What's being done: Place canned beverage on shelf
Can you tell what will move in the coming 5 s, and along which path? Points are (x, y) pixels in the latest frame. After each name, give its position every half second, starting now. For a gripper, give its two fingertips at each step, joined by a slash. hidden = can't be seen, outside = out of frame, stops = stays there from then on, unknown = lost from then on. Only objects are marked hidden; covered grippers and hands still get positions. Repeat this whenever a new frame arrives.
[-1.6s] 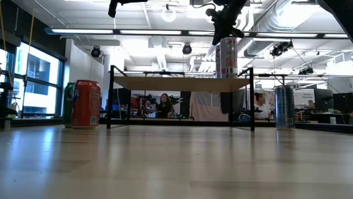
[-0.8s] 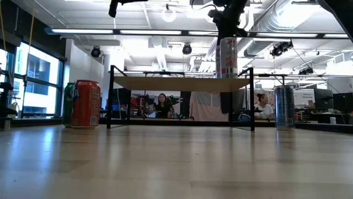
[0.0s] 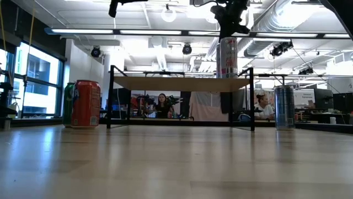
robot's right gripper: (221, 43)/(221, 43) (210, 2)/(210, 2) outside outside outside outside (238, 13)/(247, 22) (268, 44)/(285, 46) (272, 65)/(289, 67) (272, 84)/(291, 86) (277, 92)/(297, 93)

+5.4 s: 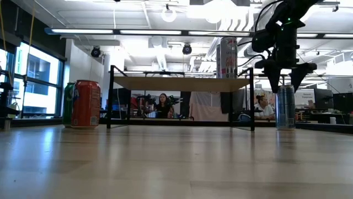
slim blue and silver can: (285, 108) (291, 97) (289, 65) (269, 20) hidden (198, 7) (194, 23) (194, 23) (194, 22) (193, 21) (192, 19)
robot's left gripper: outside outside outside outside outside outside outside (166, 17)/(170, 2) (184, 25)/(188, 8) (189, 23)/(192, 7) (192, 27)/(194, 19)
robot's right gripper: (276, 93)/(292, 94) (283, 86)/(296, 87) (287, 47)/(299, 52) outside/(280, 10) outside outside (198, 3)/(204, 14) (198, 2)/(204, 13) (198, 2)/(204, 12) outside/(203, 11) outside/(201, 8)

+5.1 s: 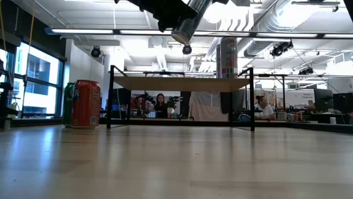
slim blue and silver can: (191, 19) (174, 32) (170, 34) (160, 44) (150, 55) (151, 55) (152, 56) (155, 59) (163, 71) (164, 71) (162, 56)
robot's left gripper: (192, 26)/(194, 20) (173, 39)/(176, 36) (172, 37)/(177, 32) (156, 49)/(163, 46) (147, 61)/(155, 58) (148, 62)/(159, 57) (148, 64)/(159, 59) (151, 68)/(162, 64) (149, 69)/(164, 65) (153, 72)/(166, 69) (153, 78)/(161, 76)
robot's right gripper: outside/(201, 9) outside/(211, 8) (228, 3)/(236, 13) (231, 20)/(241, 32) (222, 11)/(231, 26) stops

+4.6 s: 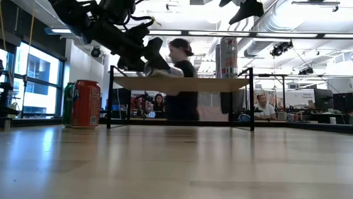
slim blue and silver can: (164, 71) (162, 52) (160, 33) (159, 18) hidden hidden hidden (176, 17) (172, 53) (174, 58) (175, 58)
robot's left gripper: (154, 72)/(167, 69) (155, 77)/(163, 75) (156, 65)/(162, 63) (148, 13)/(153, 4) outside outside outside (122, 11)/(130, 1) stops
robot's right gripper: (221, 9)/(229, 24) (221, 9)/(229, 24) (221, 9)/(229, 24) outside/(204, 5) outside outside outside (171, 3)/(179, 12) (166, 42)/(177, 45) (166, 50)/(180, 52) (168, 52)/(182, 54)

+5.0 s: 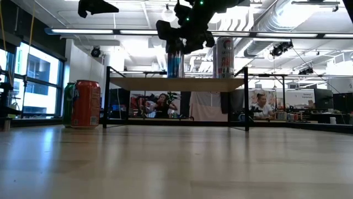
robot's left gripper: (120, 10)/outside (120, 10)/outside (120, 10)/outside (120, 10)/outside (121, 10)/outside (122, 10)/outside (144, 30)/(145, 29) (164, 53)/(164, 53) (164, 59)/(164, 59) (164, 60)/(164, 60) (167, 59)/(167, 59)
robot's right gripper: (168, 52)/(182, 54) (166, 52)/(180, 55) (164, 52)/(180, 55) (163, 52)/(184, 56) (178, 36)/(195, 45) (213, 9)/(224, 23) outside outside outside outside outside

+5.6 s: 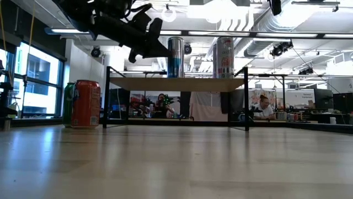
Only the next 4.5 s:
slim blue and silver can: (175, 58) (181, 60) (188, 62) (188, 62) (188, 62) (191, 63) (197, 64) (202, 64) stops
robot's left gripper: (170, 55)/(170, 55) (176, 57)/(176, 57) (185, 64)/(185, 64) (180, 60)/(180, 60) (176, 63)/(176, 63) (183, 64)/(183, 64) (191, 64)/(191, 64) (197, 63)/(197, 63) (199, 62)/(199, 62) (200, 59)/(200, 59)

